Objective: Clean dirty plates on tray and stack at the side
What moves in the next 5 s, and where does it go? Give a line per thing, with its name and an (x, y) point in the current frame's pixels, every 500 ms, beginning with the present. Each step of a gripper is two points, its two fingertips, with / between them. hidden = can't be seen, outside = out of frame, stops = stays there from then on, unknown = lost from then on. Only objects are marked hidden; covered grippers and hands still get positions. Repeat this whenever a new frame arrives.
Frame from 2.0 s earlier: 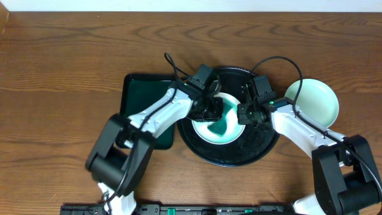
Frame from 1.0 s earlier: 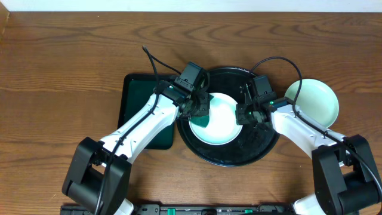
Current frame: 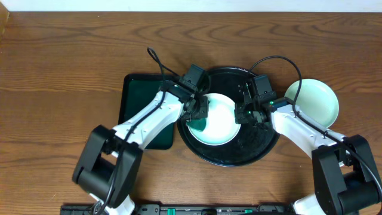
green sponge: (198, 114) (205, 115) (212, 117) (210, 113) (206, 115) (203, 117) (213, 119) (209, 106) (199, 109) (196, 115) (199, 118)
robot's left gripper: (198, 112)/(199, 112) (200, 117)/(201, 117) (212, 119)/(213, 119) (203, 105)/(204, 105) (199, 117)/(200, 116) (202, 118)/(203, 118) (214, 118)/(215, 117) (208, 105)/(209, 105) (197, 107)/(198, 106) (196, 113)/(197, 112) (200, 117)/(201, 117)

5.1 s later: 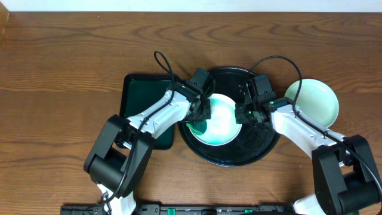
green sponge: (199, 118) (200, 113) (171, 106) (146, 113) (147, 117) (147, 121) stops
robot's left gripper: (201, 117)/(202, 117) (216, 113)/(217, 113) (161, 105)/(162, 104) (144, 112)/(145, 112) (146, 117)/(147, 117) (137, 120)/(155, 117) (117, 97)/(139, 90) (93, 95)/(116, 84) stops

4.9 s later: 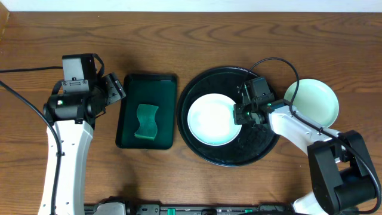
white plate: (214, 119) (214, 119) (214, 119) (214, 119) (214, 119) (214, 119) (214, 119) (214, 119) (214, 120) (215, 120) (208, 108)
robot's left gripper: (93, 96)/(116, 85) (93, 96)/(116, 85) (93, 95)/(116, 84) (65, 99)/(87, 84) (54, 103)/(77, 86) stops
robot's right gripper: (237, 114)/(237, 114) (237, 114)/(237, 114) (237, 114)/(237, 114) (237, 114)/(237, 114) (237, 114)/(237, 114) (234, 114)/(239, 114) (235, 114)/(239, 114) (235, 114)/(239, 114) (235, 114)/(239, 114) (241, 116)/(241, 116) (248, 105)/(248, 105)

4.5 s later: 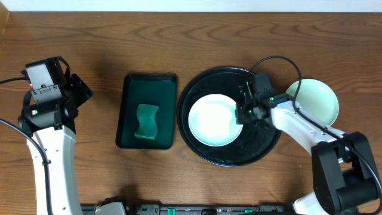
white plate: (215, 120) (208, 108) (201, 97) (191, 85) (168, 73) (167, 75) (162, 69) (158, 63) (158, 56) (159, 49) (159, 45)
robot's right gripper: (241, 116)/(241, 116) (248, 105)/(248, 105) (245, 89)/(245, 89) (215, 79)/(215, 79) (197, 69)/(197, 69) (193, 70)/(193, 70) (192, 63)/(192, 63) (185, 54)/(185, 54) (173, 48)/(173, 48) (169, 43)/(169, 43) (172, 37)/(172, 37)

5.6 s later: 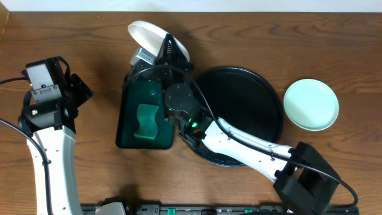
white plate: (159, 44) (160, 44) (162, 45) (162, 47) (161, 48) (162, 50) (159, 62) (164, 70) (198, 70) (240, 67) (276, 71)
robot's right gripper: (169, 37)/(169, 37) (169, 37)/(169, 37) (169, 37)/(169, 37) (166, 39)/(166, 39) (166, 40)/(166, 40) (166, 40)/(166, 40) (171, 56)/(171, 56) (184, 65)/(184, 65) (211, 60)/(211, 60) (266, 61)/(266, 61) (311, 75)/(311, 75)

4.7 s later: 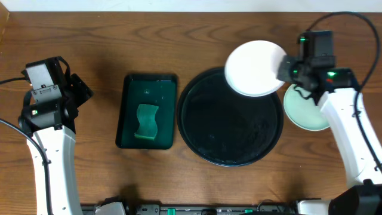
white plate: (256, 68) (289, 73) (304, 78) (311, 92) (316, 104) (310, 105) stops
robot's right gripper: (286, 68)/(286, 68) (320, 78)/(320, 78) (335, 86)/(335, 86) (355, 109)/(355, 109) (338, 116)/(343, 122) (316, 102)/(328, 112) (277, 96)/(293, 96) (270, 98)/(297, 96) (270, 98)/(297, 96) (270, 98)/(297, 96) (272, 94)/(299, 92)

